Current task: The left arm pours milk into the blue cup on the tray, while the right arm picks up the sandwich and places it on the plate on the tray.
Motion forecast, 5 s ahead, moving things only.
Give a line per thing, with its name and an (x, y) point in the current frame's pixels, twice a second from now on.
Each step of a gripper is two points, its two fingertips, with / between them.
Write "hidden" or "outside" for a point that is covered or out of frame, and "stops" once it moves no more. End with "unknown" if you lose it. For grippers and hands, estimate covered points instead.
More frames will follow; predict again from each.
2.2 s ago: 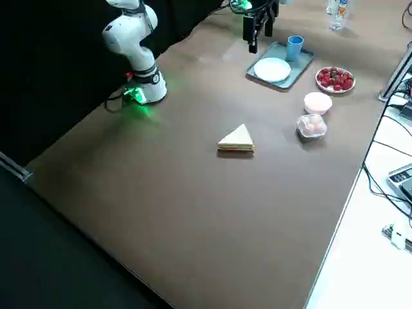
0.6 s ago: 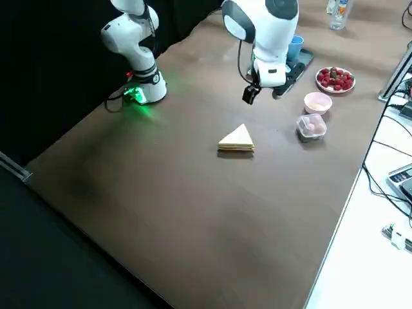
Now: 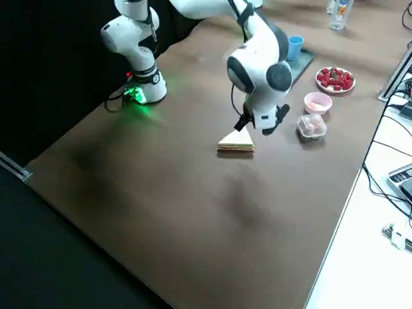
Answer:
triangular sandwich: (236, 139) (236, 139) (236, 139) (237, 137) (250, 117) (269, 87) (273, 76) (277, 65) (277, 64) (274, 68) (274, 68)
robot's left gripper: outside outside outside outside outside outside outside outside outside outside (336, 0)/outside
robot's right gripper: (241, 125)/(253, 109) (235, 144)/(243, 126) (231, 151)/(235, 136) (233, 145)/(235, 138) (244, 127)/(245, 121) (267, 83)/(268, 79) (276, 65)/(278, 62) (275, 61)/(277, 59) (274, 64)/(277, 60) (275, 68)/(281, 57) (285, 68)/(295, 54)

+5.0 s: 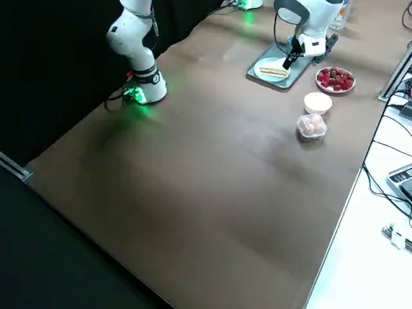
robot's left gripper: (336, 0)/outside outside outside outside outside outside (311, 4)/(319, 6) (305, 19)/(313, 21) (308, 17)/(316, 20) (309, 17)/(317, 19) outside
robot's right gripper: (285, 68)/(295, 54) (273, 64)/(287, 47) (265, 53)/(278, 37) (262, 37)/(277, 21) (251, 38)/(267, 22) (244, 39)/(261, 22) (243, 37)/(259, 21) (241, 37)/(257, 21) (240, 38)/(255, 22) stops

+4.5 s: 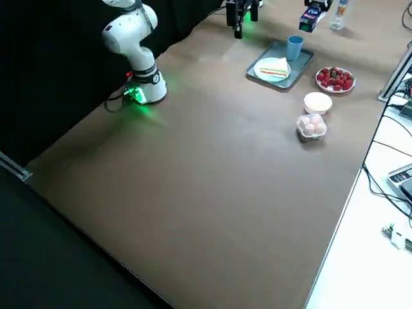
blue and white milk carton: (313, 16) hidden hidden hidden hidden (335, 1) stops
robot's left gripper: (310, 16)/(317, 19) outside outside outside outside outside outside outside outside outside outside

